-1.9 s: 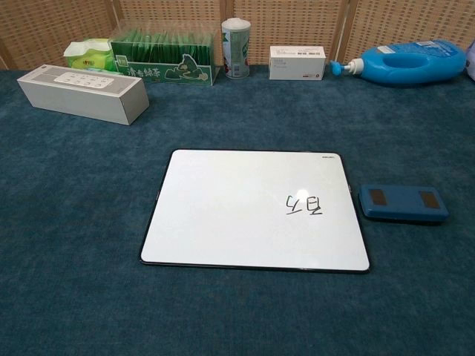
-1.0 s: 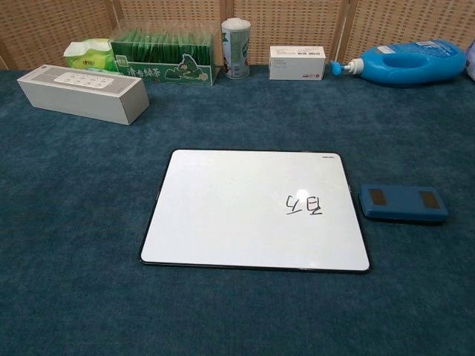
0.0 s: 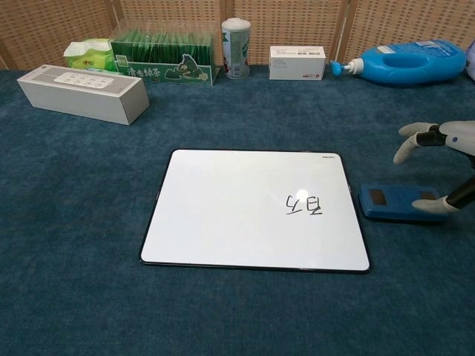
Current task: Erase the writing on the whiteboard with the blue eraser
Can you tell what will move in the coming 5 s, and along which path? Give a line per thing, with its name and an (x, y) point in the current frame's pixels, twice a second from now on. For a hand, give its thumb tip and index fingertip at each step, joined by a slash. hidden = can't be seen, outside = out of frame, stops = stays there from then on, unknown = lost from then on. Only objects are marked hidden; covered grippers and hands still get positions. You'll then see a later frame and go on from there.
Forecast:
blue eraser: (403, 203) (403, 203) (403, 203) (403, 203) (403, 203) (401, 201) (376, 187) (310, 183) (270, 195) (268, 204) (275, 208)
robot hand: (413, 204)/(396, 162) (414, 215)/(399, 175) (416, 217)/(402, 177) (422, 221)/(408, 185) (422, 219)/(409, 185) (422, 215)/(405, 181) (397, 203)/(381, 168) (333, 200)/(319, 164) (292, 210)/(279, 174) (289, 217)/(275, 183) (297, 220)/(282, 186)

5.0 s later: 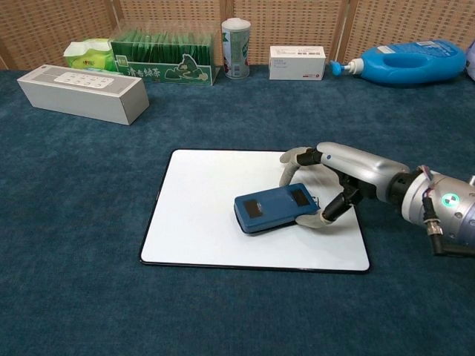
blue eraser: (275, 208) (300, 190) (278, 194) (279, 201) (303, 199) (302, 188) (274, 195) (267, 197) (280, 197) (279, 190) (265, 194)
robot hand: (297, 220)/(282, 186) (321, 202)/(307, 169) (300, 207)/(285, 172) (300, 213)/(286, 179) (324, 211)/(311, 177) (323, 201)/(310, 167) (295, 208)/(282, 173) (287, 209)/(275, 176) (299, 209)/(288, 177) (299, 203)/(287, 170) (286, 207)/(274, 173)

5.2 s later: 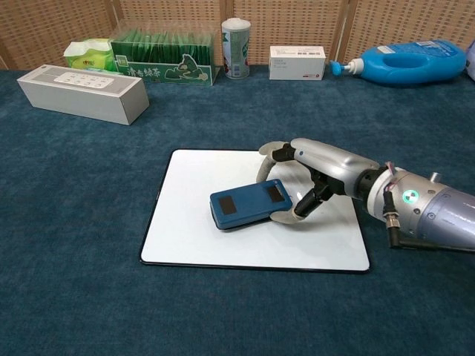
blue eraser: (250, 204) (281, 196) (306, 174) (278, 187) (293, 191) (305, 179) (302, 169) (300, 198) (308, 194) (309, 185) (284, 200)
robot hand: (271, 216)/(259, 182) (300, 210)/(290, 176) (325, 186)/(314, 153) (297, 199)/(286, 166) (312, 203)/(302, 171) (325, 192)/(314, 160) (322, 182)/(310, 149) (320, 211)/(309, 178) (328, 208)/(317, 174) (329, 198)/(318, 164) (304, 213)/(293, 179)

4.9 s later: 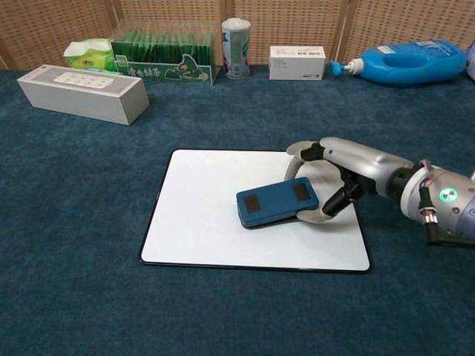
blue eraser: (278, 202) (324, 185) (316, 164) (287, 196) (316, 195) (364, 167) (329, 164) (368, 150) (406, 143) (413, 154) (413, 162)
robot hand: (298, 215)/(286, 181) (342, 198)/(332, 165) (336, 177)/(326, 143) (307, 209)/(297, 175) (335, 210)/(325, 176) (384, 180)/(372, 147) (350, 177)/(338, 143) (386, 163)/(375, 131) (424, 155)/(415, 124) (441, 150)/(430, 100) outside

